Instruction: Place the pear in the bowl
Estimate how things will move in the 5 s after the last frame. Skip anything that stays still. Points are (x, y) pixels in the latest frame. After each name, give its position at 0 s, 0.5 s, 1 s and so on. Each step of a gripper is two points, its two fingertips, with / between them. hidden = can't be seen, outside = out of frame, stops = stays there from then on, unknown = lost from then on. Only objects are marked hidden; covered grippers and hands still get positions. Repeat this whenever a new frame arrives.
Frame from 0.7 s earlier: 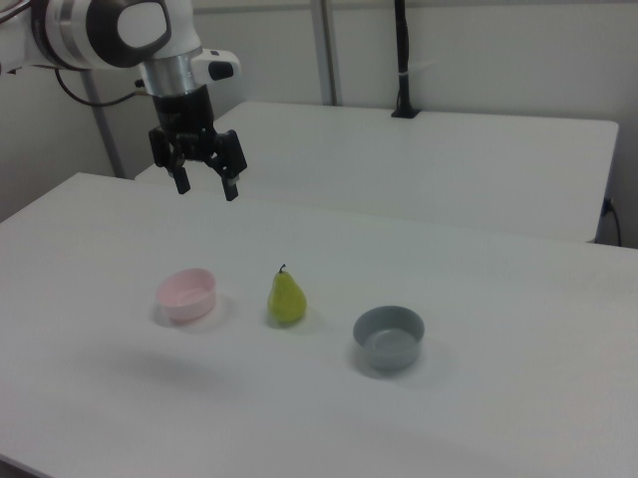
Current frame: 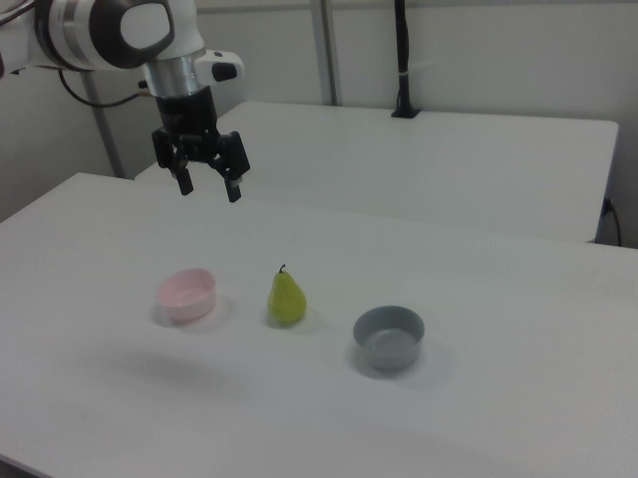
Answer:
green pear: (286, 298) (286, 298) (286, 298) (286, 298) (285, 289) (282, 275) (279, 261) (264, 237) (247, 211) (179, 213) (173, 239)
gripper: (235, 201)/(191, 195) (265, 208)/(220, 204) (292, 249)/(247, 246) (304, 287)/(261, 286) (307, 302)/(266, 302) (305, 302)/(271, 302) (301, 274)/(266, 275) (282, 224)/(245, 226) (271, 215)/(234, 217) (196, 219)/(161, 219) (183, 239)/(150, 239)

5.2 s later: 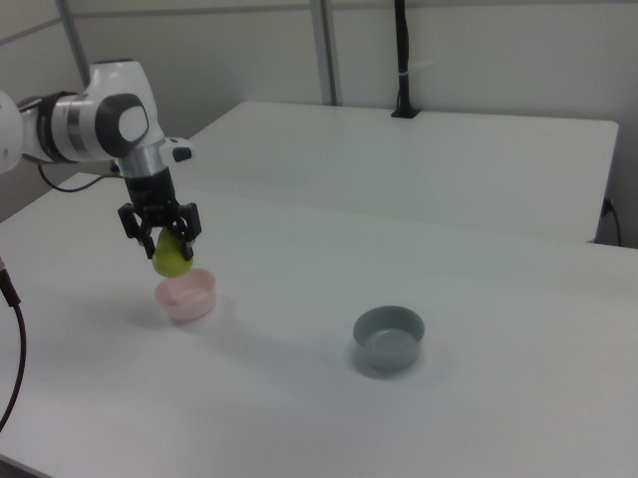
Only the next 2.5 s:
green pear: (171, 253) (177, 266) (182, 279) (186, 287) stops
gripper: (188, 258)/(155, 258) (201, 277)/(169, 277) (200, 277)/(167, 277) (203, 275)/(163, 274) (200, 248)/(160, 248) (211, 214)/(169, 213)

